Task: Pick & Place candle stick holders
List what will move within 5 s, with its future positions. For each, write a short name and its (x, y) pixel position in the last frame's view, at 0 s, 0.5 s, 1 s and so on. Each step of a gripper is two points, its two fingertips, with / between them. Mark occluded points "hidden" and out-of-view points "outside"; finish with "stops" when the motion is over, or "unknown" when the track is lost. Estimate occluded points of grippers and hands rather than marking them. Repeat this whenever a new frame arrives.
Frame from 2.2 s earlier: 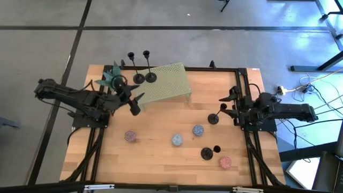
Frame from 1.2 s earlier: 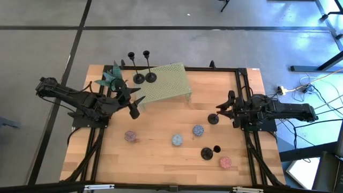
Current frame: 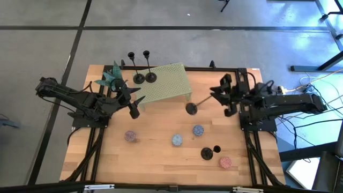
black candlestick holder: (200, 103) (185, 73) (171, 66) (166, 64) stops
robot's right gripper: (210, 92)/(209, 88) (189, 57)/(191, 53) (167, 48)/(169, 45) (161, 46)/(162, 44) (161, 48)/(163, 46) (160, 49)/(161, 46) (159, 49)/(161, 46) (159, 50)/(162, 46) (157, 53)/(161, 46) (159, 57)/(162, 49) (189, 96)/(187, 85)

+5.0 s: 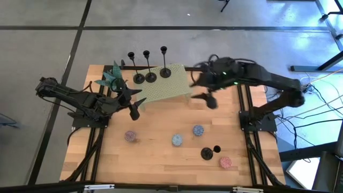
black candlestick holder: (210, 152) (210, 152) (210, 152) (210, 152) (210, 152) (209, 151) (207, 149) (202, 130) (194, 100) (188, 75) (184, 63)
robot's right gripper: (192, 98)/(190, 88) (218, 130)/(214, 121) (223, 132)/(221, 123) (220, 145)/(217, 137) (218, 155)/(214, 147) (211, 155)/(207, 146) (204, 146)/(202, 139) (198, 138)/(197, 132) (192, 104)/(192, 99) (196, 58)/(199, 54) (182, 48)/(186, 45)

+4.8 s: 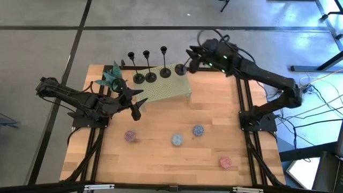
robot's left gripper: (144, 91)/(148, 98) (144, 91)/(148, 98) (144, 91)/(148, 98) (144, 91)/(148, 98) (144, 91)/(148, 98) (144, 91)/(148, 98) (147, 106)/(148, 114) (138, 119)/(138, 127) (129, 121)/(130, 129) stops
robot's right gripper: (186, 50)/(190, 47) (180, 47)/(183, 45) (180, 48)/(183, 45) (180, 48)/(183, 45) (179, 49)/(184, 45) (181, 49)/(186, 44) (188, 93)/(189, 87) (194, 121)/(193, 114) (189, 126)/(188, 120) (180, 121)/(179, 113) (178, 118)/(177, 111)

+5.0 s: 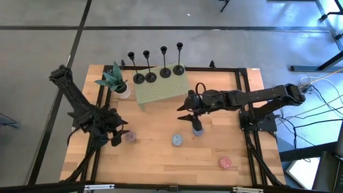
purple patterned candle tin: (130, 136) (130, 136) (130, 136) (130, 136) (130, 136) (131, 136) (140, 129) (144, 111) (144, 95) (142, 90) hidden
robot's left gripper: (128, 124)/(129, 131) (127, 125)/(129, 132) (127, 129)/(129, 139) (128, 130)/(130, 141) (131, 133)/(132, 144) (133, 134)/(134, 143) (141, 128)/(143, 137) (144, 105)/(147, 115) (142, 92)/(147, 101) (139, 90)/(144, 98) (139, 89)/(144, 99)

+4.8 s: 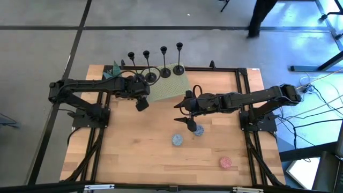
robot's left gripper: (139, 90)/(144, 99) (139, 87)/(144, 97) (140, 88)/(144, 98) (140, 88)/(144, 99) (139, 84)/(143, 95) (142, 87)/(146, 99) (145, 97)/(147, 110) (134, 100)/(138, 113) (132, 106)/(137, 118) stops
robot's right gripper: (174, 119)/(174, 108) (174, 119)/(174, 108) (174, 119)/(174, 108) (174, 119)/(174, 108) (174, 119)/(174, 108) (174, 119)/(174, 108) (176, 121)/(176, 109) (176, 133)/(174, 122) (174, 141)/(172, 129) (174, 140)/(172, 128) (174, 145)/(173, 133)

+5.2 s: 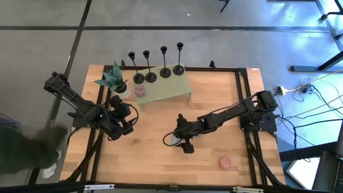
light blue patterned candle tin: (177, 140) (177, 140) (177, 140) (177, 140) (178, 139) (176, 138) (174, 137) (166, 123) (157, 100) (154, 90) (154, 88)
robot's right gripper: (175, 146)/(173, 135) (175, 147)/(174, 136) (175, 145)/(173, 134) (175, 144)/(173, 133) (177, 144)/(176, 133) (178, 144)/(176, 134) (176, 144)/(174, 133) (167, 132)/(167, 121) (151, 100)/(155, 89) (151, 94)/(155, 83) (151, 93)/(154, 83)

